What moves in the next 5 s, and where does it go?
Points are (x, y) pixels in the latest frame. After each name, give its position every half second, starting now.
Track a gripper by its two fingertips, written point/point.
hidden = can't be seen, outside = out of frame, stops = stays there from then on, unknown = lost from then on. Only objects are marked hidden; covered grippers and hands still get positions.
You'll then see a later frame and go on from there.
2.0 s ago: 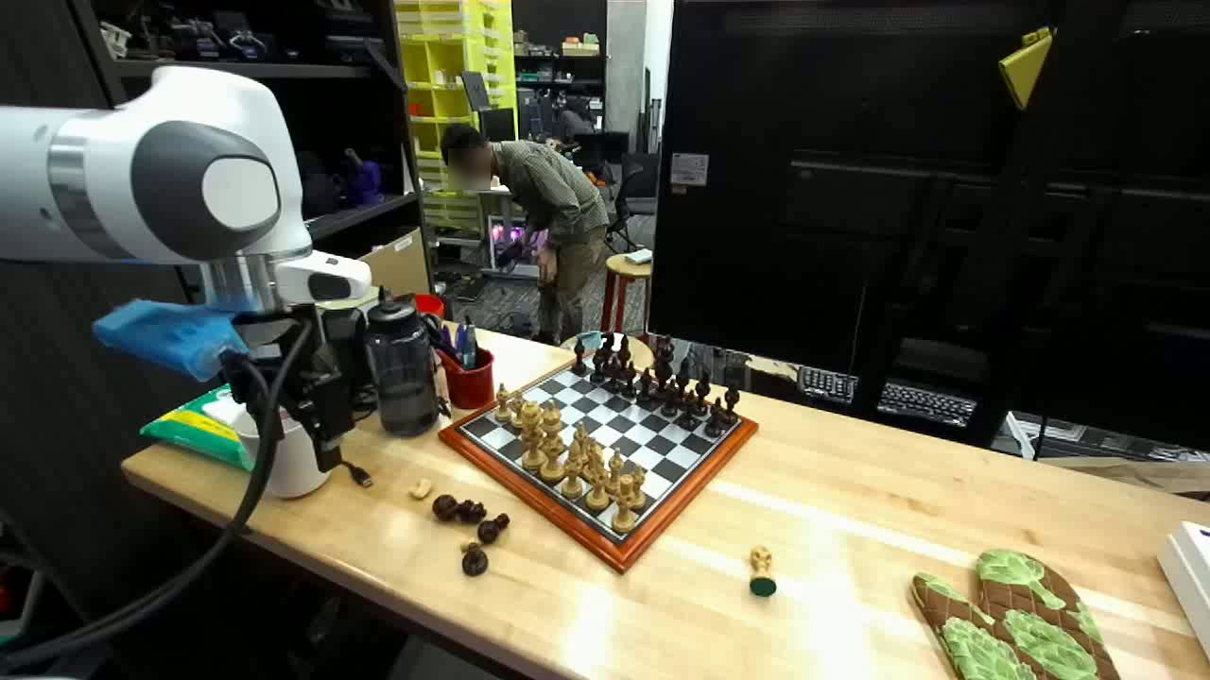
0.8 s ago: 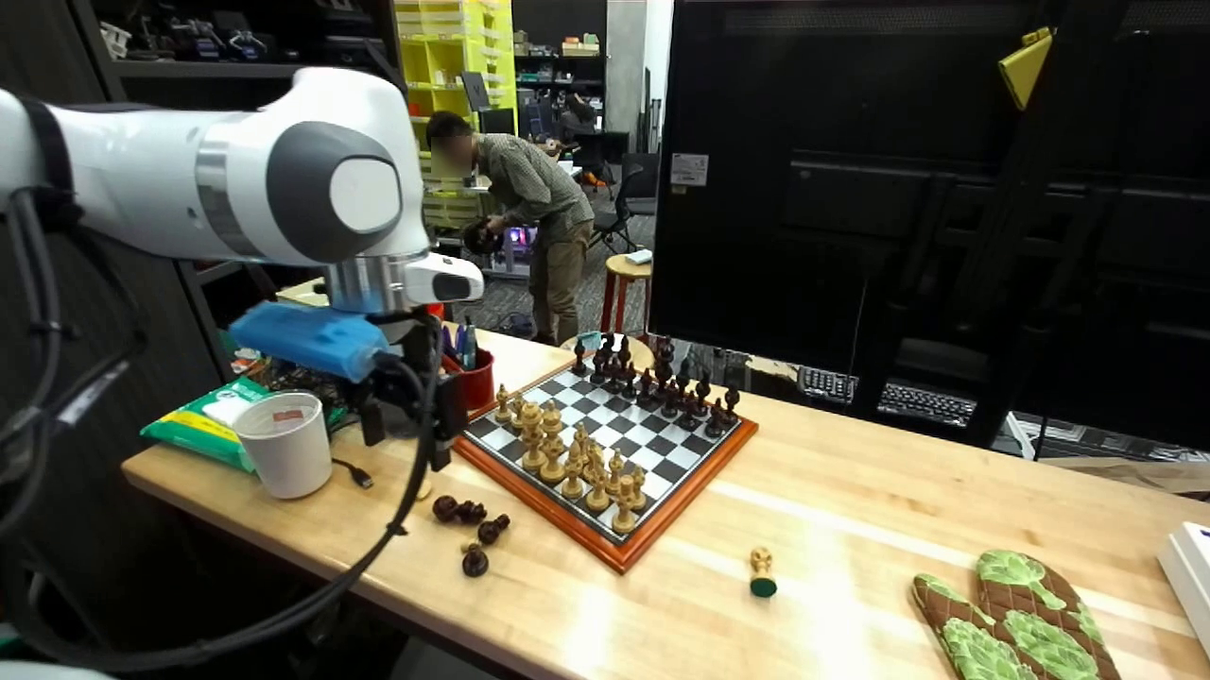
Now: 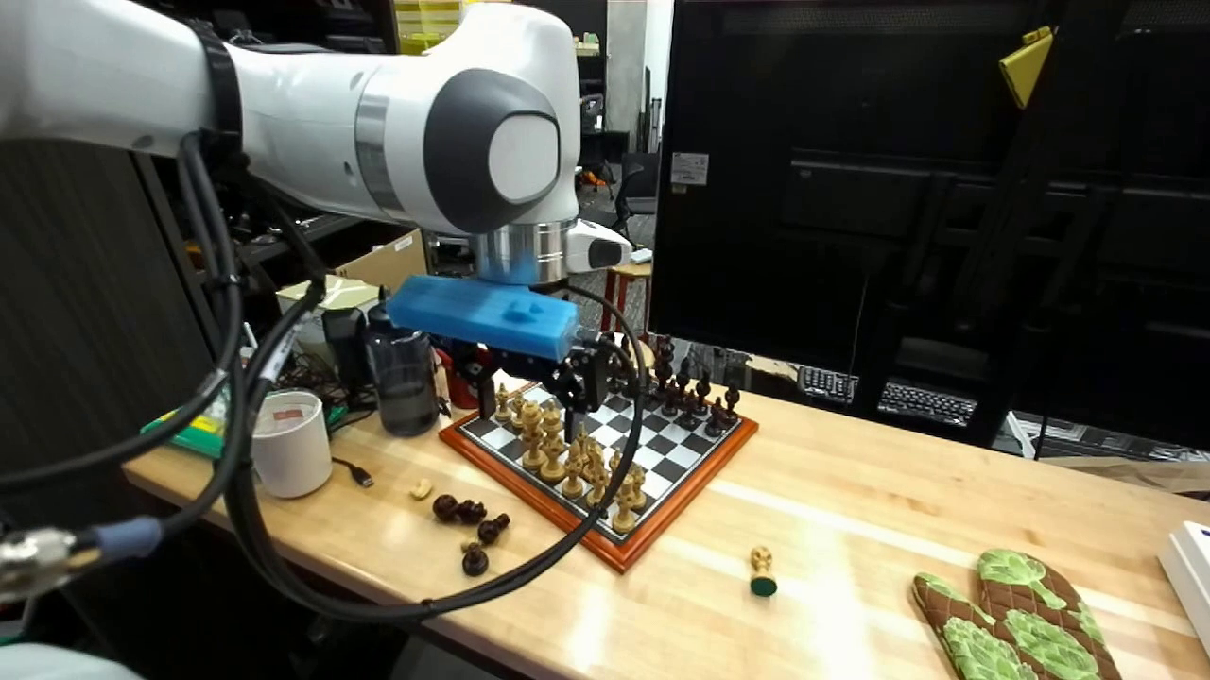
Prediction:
gripper: (572, 440)/(495, 420) (574, 442)/(498, 421) (675, 470)/(596, 448) (765, 485)/(685, 467) (781, 480)/(702, 463) (789, 524)/(714, 504) (798, 549)/(726, 530) (801, 557)/(731, 537) (803, 571)/(730, 549) stops

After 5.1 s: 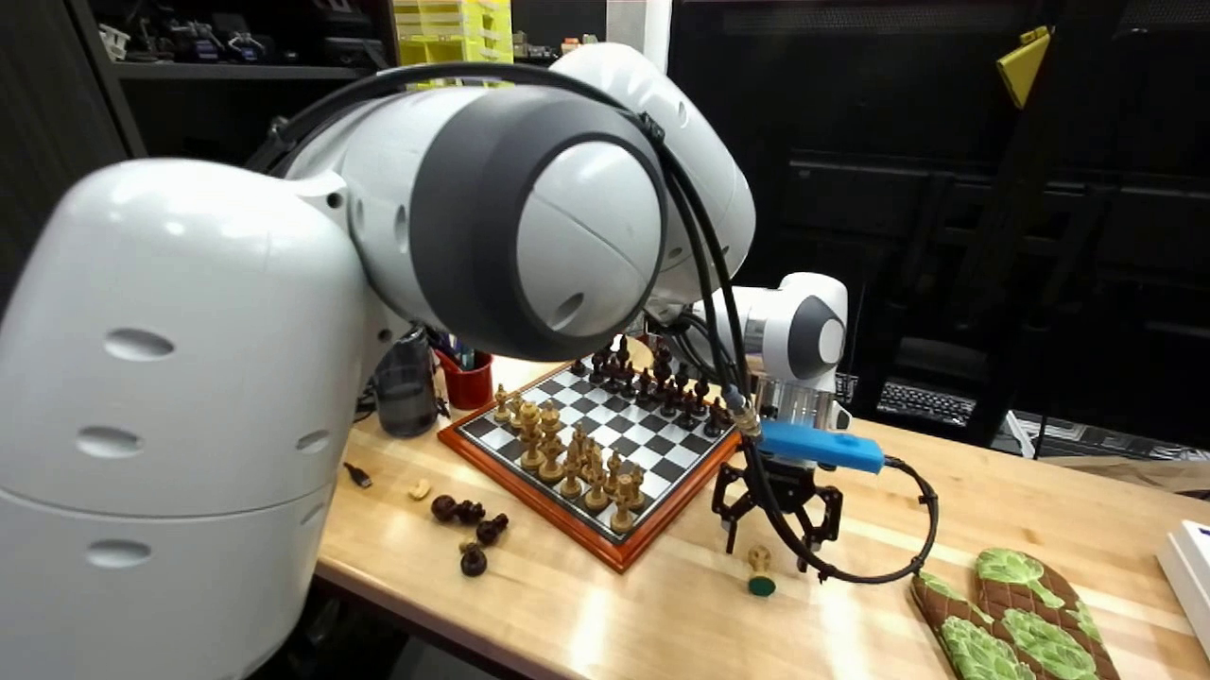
light wooden chess piece: (762, 572) (767, 574) (773, 549) (783, 495) hidden hidden hidden hidden hidden hidden hidden
gripper: (799, 569)/(731, 552) (784, 572)/(757, 565) (788, 547)/(765, 543) (796, 489)/(774, 488) (784, 486)/(763, 485) (739, 434)/(719, 433) (773, 456)/(751, 453) (802, 515)/(780, 511) (808, 508)/(786, 504) (805, 519)/(784, 516) (804, 516)/(763, 515)

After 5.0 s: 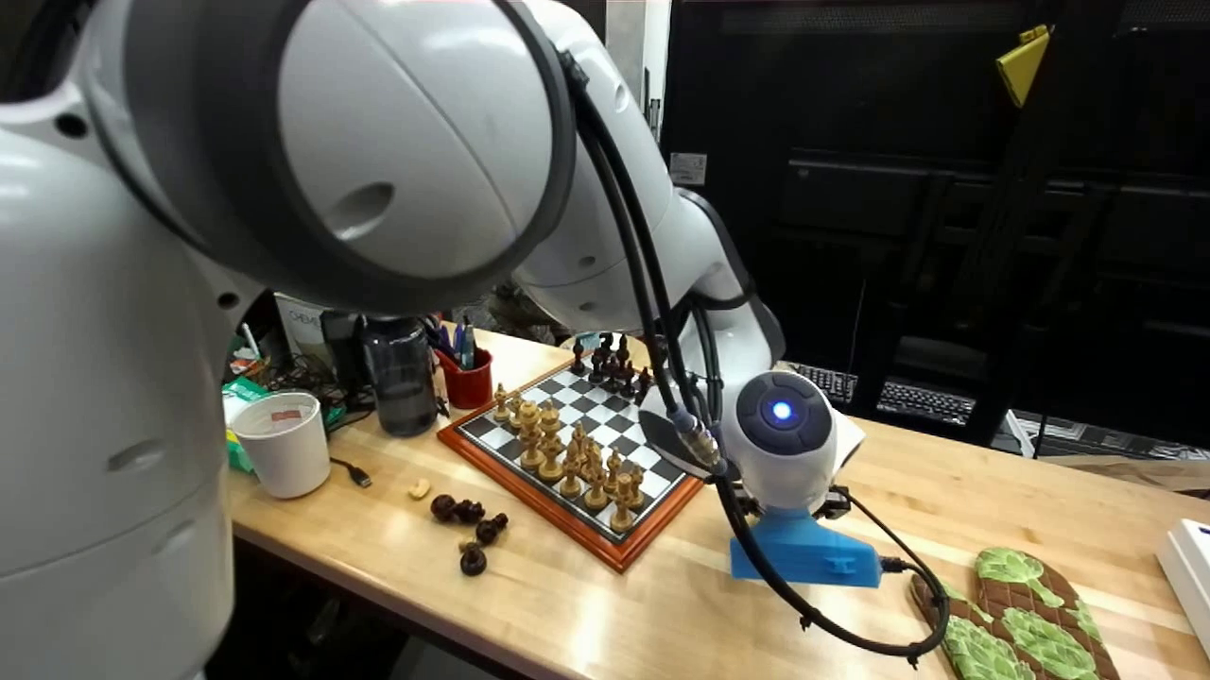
gripper: (804, 516)/(763, 515) (824, 525)/(755, 525) (841, 528)/(768, 527) (829, 468)/(750, 468) (815, 461)/(735, 456) (817, 464)/(736, 461) (816, 480)/(737, 478) (836, 493)/(761, 489) (841, 498)/(768, 490) (840, 502)/(770, 494) (843, 514)/(774, 506)

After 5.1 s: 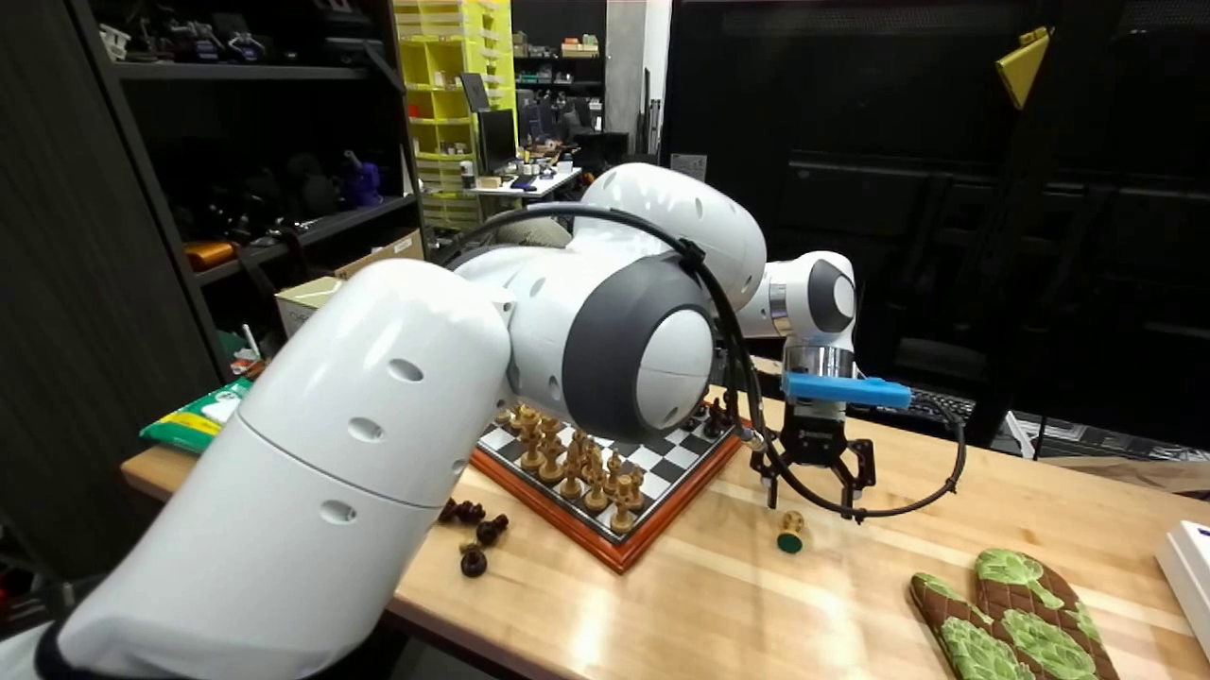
light wooden chess piece: (790, 533) (791, 533) (800, 535) (803, 523) (828, 460) (849, 425) (841, 421) hidden hidden hidden hidden
gripper: (844, 518)/(775, 508) (837, 527)/(781, 518) (820, 531)/(799, 527) (823, 520)/(802, 517) (848, 453)/(828, 455) (866, 415)/(847, 420) (865, 403)/(847, 410) (831, 420)/(813, 426) (814, 410)/(797, 416) (828, 429)/(810, 435) (832, 444)/(815, 449)

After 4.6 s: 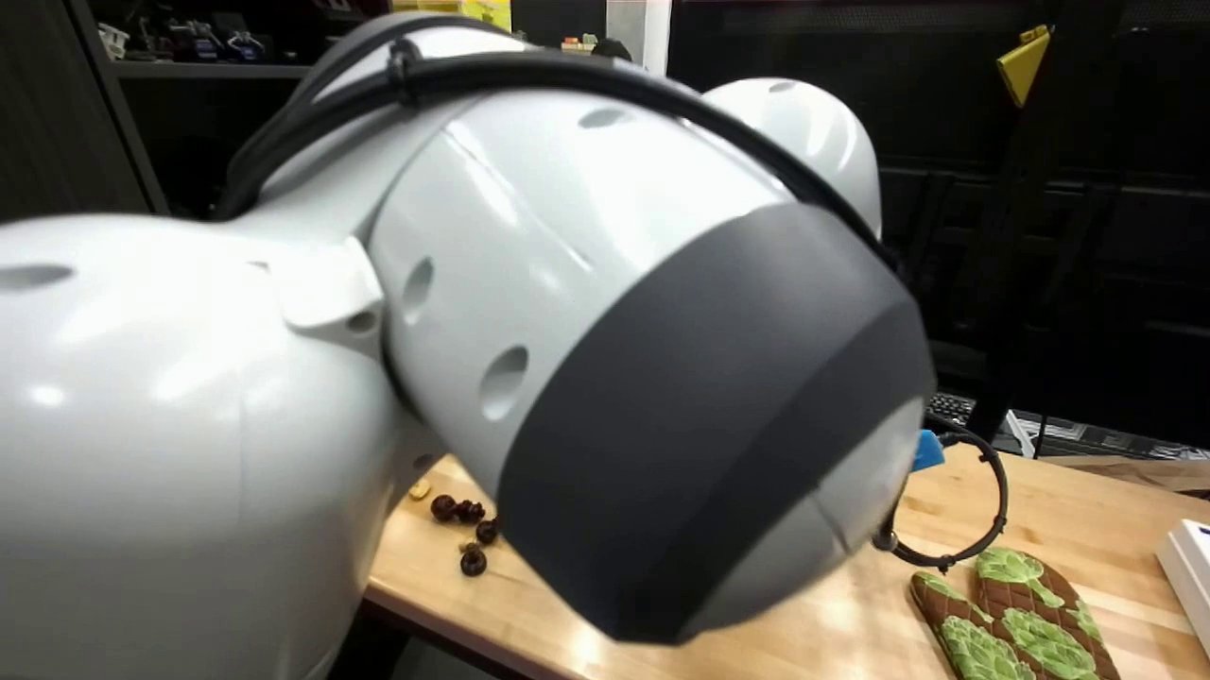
gripper: (830, 433)/(812, 439) (833, 445)/(815, 450) (831, 449)/(813, 454) (842, 441)/(798, 455) (846, 435)/(789, 454) (851, 422)/(789, 440) (799, 424)/(734, 431) (793, 421)/(728, 426) (801, 418)/(738, 421) (816, 421)/(756, 424) (834, 424)/(776, 428)

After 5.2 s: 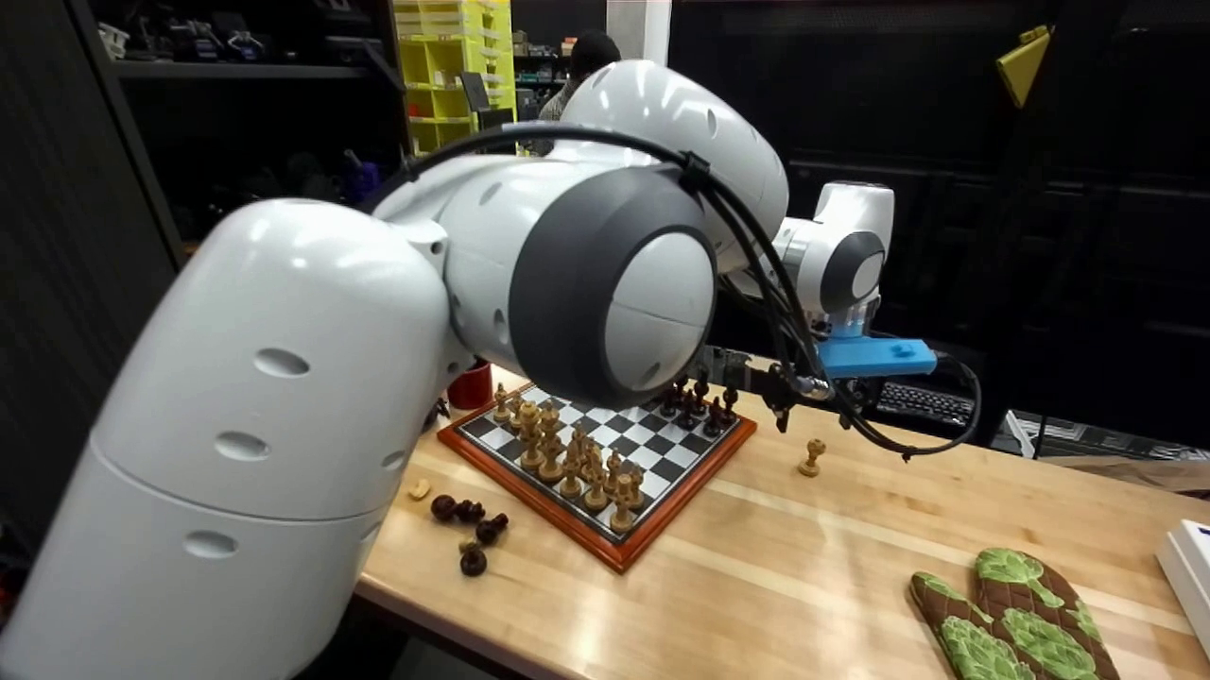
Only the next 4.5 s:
light wooden chess piece: (813, 457) (810, 456) (807, 454) (794, 438) (761, 393) (703, 362) (635, 357) (591, 364) (582, 366) (573, 365)
gripper: (841, 427)/(784, 430) (844, 438)/(790, 440) (826, 455)/(803, 455) (812, 436)/(796, 437) (776, 388)/(760, 391) (716, 357)/(698, 362) (640, 349)/(626, 356) (593, 358)/(581, 365) (590, 358)/(579, 365) (581, 362)/(570, 368)

